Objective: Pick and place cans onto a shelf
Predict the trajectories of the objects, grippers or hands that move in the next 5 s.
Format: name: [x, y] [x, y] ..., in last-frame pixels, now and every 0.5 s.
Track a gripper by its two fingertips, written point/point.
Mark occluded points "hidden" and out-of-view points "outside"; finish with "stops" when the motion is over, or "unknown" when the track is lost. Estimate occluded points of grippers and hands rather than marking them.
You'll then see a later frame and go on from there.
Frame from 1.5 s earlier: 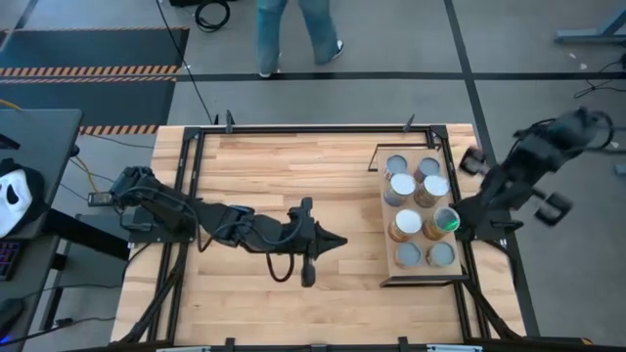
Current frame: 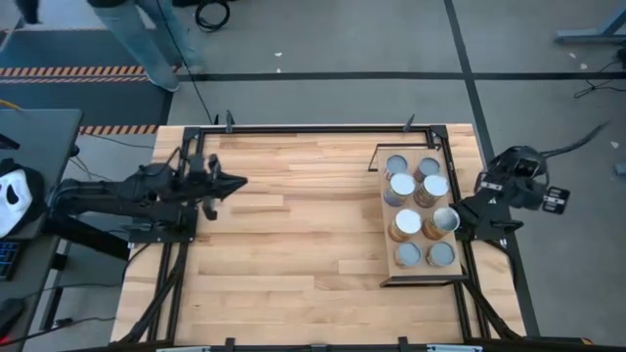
robot's left gripper: [250, 181]/[250, 181] [243, 195]/[243, 195] [241, 217]/[241, 217] stops
robot's right gripper: [542, 200]/[539, 200] [544, 199]/[541, 199] [556, 247]/[555, 247] [550, 256]/[549, 257] [554, 253]/[554, 253] stops

